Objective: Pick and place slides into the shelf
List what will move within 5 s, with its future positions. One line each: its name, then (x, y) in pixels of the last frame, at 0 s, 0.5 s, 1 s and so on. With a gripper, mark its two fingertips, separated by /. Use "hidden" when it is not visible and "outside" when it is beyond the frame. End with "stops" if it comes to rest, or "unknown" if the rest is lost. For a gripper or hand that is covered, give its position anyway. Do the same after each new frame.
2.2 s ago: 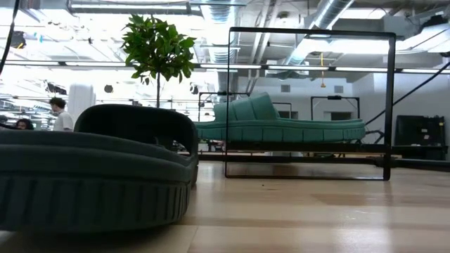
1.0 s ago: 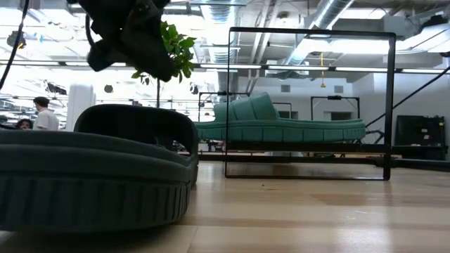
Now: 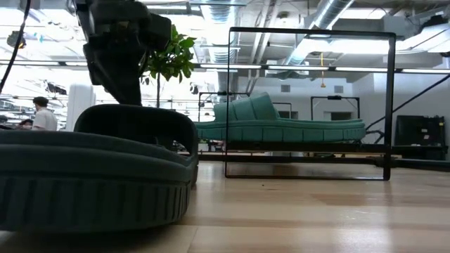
dark green slide sandal: (130, 149) (130, 149) (130, 149) (130, 149) (128, 148) (97, 147) (65, 129) (86, 85) (115, 44) (172, 12) (213, 0)
robot's left gripper: (137, 115)/(139, 112) (141, 120)/(146, 119) (146, 125)/(144, 126) (132, 161)/(128, 168) (125, 168)/(124, 173) (69, 156)/(69, 156) outside outside outside outside outside

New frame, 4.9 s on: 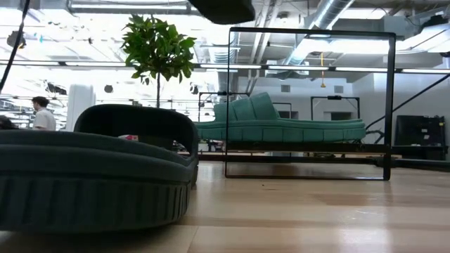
dark green slide sandal: (208, 0) (233, 0) (242, 25) (242, 41) (245, 52) (247, 62) (251, 79) (252, 94) (248, 107) (249, 117) (249, 122)
robot's left gripper: outside outside (214, 12)/(214, 12) (221, 23)/(221, 23) (218, 16)/(218, 16) (208, 47)/(208, 47) (214, 75)/(214, 75) (216, 80)/(216, 80) (217, 93)/(217, 93) (218, 107)/(218, 107) (218, 114)/(218, 114)
robot's right gripper: outside outside outside outside outside (335, 4)/(335, 4) (337, 5)/(337, 5) (339, 9)/(339, 9) stops

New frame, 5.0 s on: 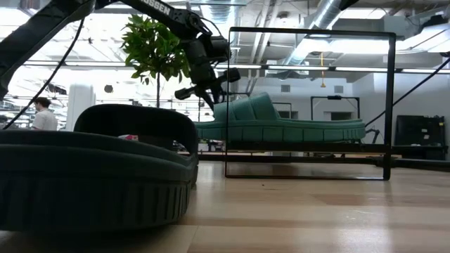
robot's left gripper: (218, 114)/(218, 114) (224, 111)/(224, 111) (226, 107)/(226, 107) (224, 113)/(224, 113) (225, 122)/(225, 122) (229, 120)/(224, 123) (233, 119)/(223, 124) (236, 115)/(227, 121) (227, 105)/(217, 110) (224, 44)/(216, 47) (177, 6)/outside
robot's right gripper: (340, 9)/(340, 9) (340, 9)/(340, 9) (340, 9)/(340, 9) (341, 12)/(341, 12) (341, 12)/(341, 12) (341, 12)/(341, 12) (341, 12)/(341, 12) (341, 12)/(341, 12) (339, 9)/(339, 9) (334, 1)/(334, 1) outside

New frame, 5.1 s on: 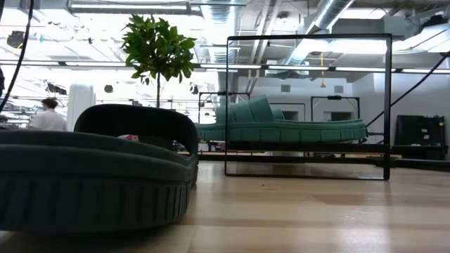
robot's left gripper: outside outside outside outside outside outside (94, 53)/(84, 38) (133, 55)/(125, 59) (156, 64)/(148, 66) (143, 102)/(132, 107) (155, 115)/(148, 121)

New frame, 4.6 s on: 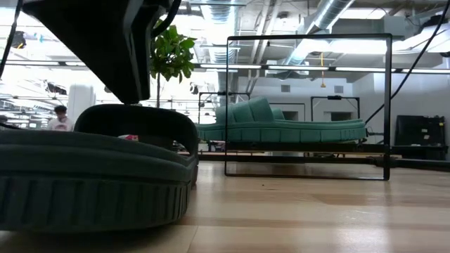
dark green slide sandal: (97, 171) (100, 172) (96, 172) (89, 171) (79, 155) (63, 117) (69, 85) (120, 46) (174, 12) (203, 4) (220, 0)
robot's left gripper: (142, 102)/(133, 107) (152, 127)/(143, 134) (150, 133)/(144, 141) (134, 135)/(132, 137) (99, 107)/(98, 107) (63, 62)/(63, 62) (54, 28)/(54, 28) outside outside outside outside

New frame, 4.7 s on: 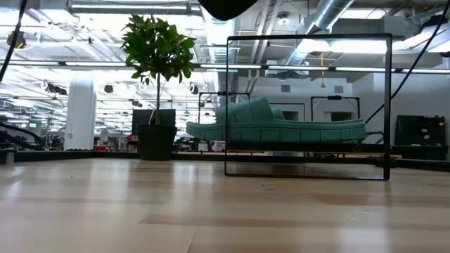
dark green slide sandal: (214, 0) (224, 0) (234, 0) (243, 8) (252, 22) (263, 42) (268, 63) (272, 83) (276, 82) (278, 103) (275, 117)
robot's left gripper: outside outside outside outside outside (271, 26)/(271, 26) (279, 47)/(279, 47) (280, 66)/(280, 66) (282, 66)/(282, 66) (284, 89)/(284, 89) (281, 103)/(281, 103)
robot's right gripper: outside outside (357, 4)/(357, 4) (347, 13)/(347, 13) (344, 13)/(344, 13) (343, 12)/(343, 12) (344, 14)/(344, 14) (348, 17)/(348, 17) (349, 21)/(349, 21) (346, 29)/(346, 29) (340, 43)/(340, 43)

